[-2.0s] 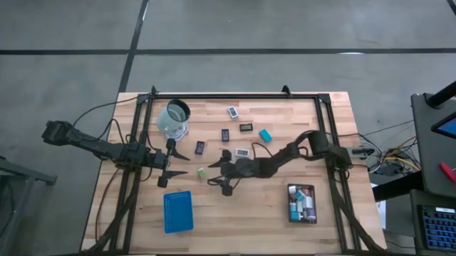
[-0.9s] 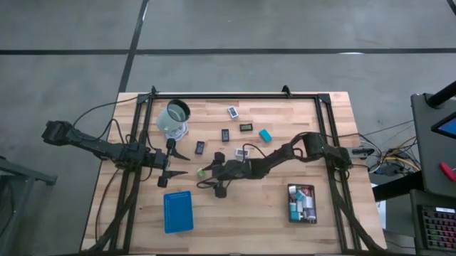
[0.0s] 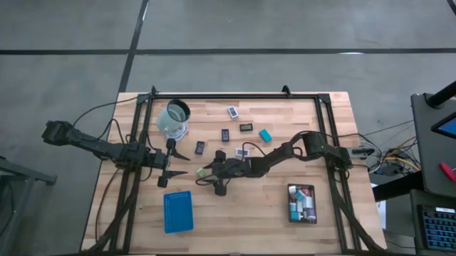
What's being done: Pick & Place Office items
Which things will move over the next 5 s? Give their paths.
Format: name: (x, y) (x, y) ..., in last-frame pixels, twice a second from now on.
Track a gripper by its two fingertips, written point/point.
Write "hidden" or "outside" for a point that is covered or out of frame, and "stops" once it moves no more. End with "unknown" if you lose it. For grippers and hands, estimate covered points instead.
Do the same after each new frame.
robot's right gripper: (202, 180)/(203, 169) (203, 179)/(204, 169) (203, 177)/(204, 169) (204, 174)/(204, 169) (204, 173)/(204, 170) (201, 172)/(201, 170) (202, 172)/(202, 171) (203, 172)/(203, 172) (208, 174)/(208, 173) (208, 172)/(208, 172) (219, 159)/(219, 158)

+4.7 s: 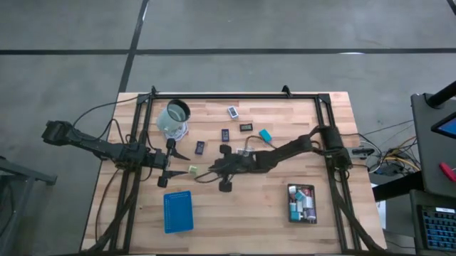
robot's right gripper: (208, 170)/(208, 169) (230, 153)/(230, 152) (247, 152)/(247, 151) stops

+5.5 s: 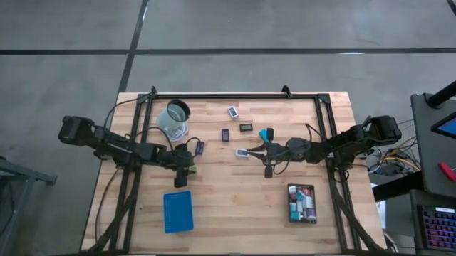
small green box: (193, 169) (196, 169) (206, 167) (216, 170) (226, 173) (234, 176) stops
robot's left gripper: (194, 167)/(194, 173) (199, 166)/(198, 172) (209, 164)/(209, 171) (226, 168)/(225, 175) (236, 171)/(235, 178) (236, 174)/(235, 180) (236, 174)/(235, 181) stops

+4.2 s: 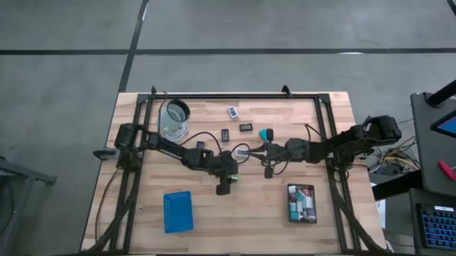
robot's left gripper: (235, 174)/(235, 182) (235, 173)/(235, 183) (235, 171)/(235, 184) (237, 161)/(235, 176) (203, 152)/(201, 167) (185, 145)/(184, 160) stops

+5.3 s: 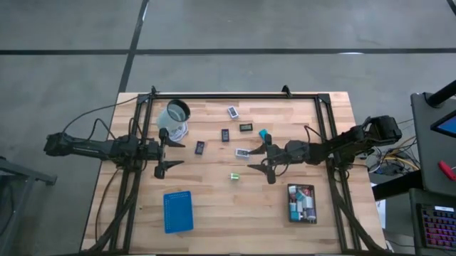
robot's right gripper: (247, 165)/(247, 154) (239, 175)/(239, 164) (231, 181)/(232, 170) (232, 182)/(233, 171) (234, 183)/(234, 173) (234, 183)/(235, 173) (235, 183)/(236, 173) (236, 181)/(236, 175) (235, 180)/(236, 175) (235, 180)/(235, 175) (235, 173)/(235, 167)

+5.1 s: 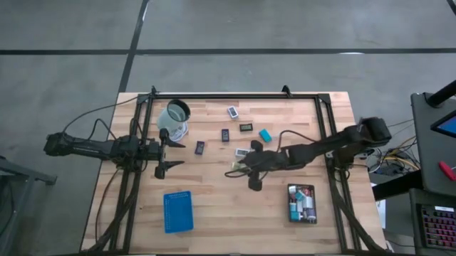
small green box: (237, 166) (251, 164) (267, 178) (284, 192) (301, 206) (299, 209) (298, 210) (299, 210) (302, 210) hidden hidden
robot's right gripper: (237, 170)/(237, 164) (251, 169)/(252, 163) (278, 189)/(277, 182) (293, 199)/(293, 193) (303, 211)/(305, 206) (300, 215)/(302, 210) (299, 216)/(303, 210) (298, 216)/(304, 209) (297, 217)/(305, 207) (297, 214)/(306, 204) (287, 187)/(294, 176)

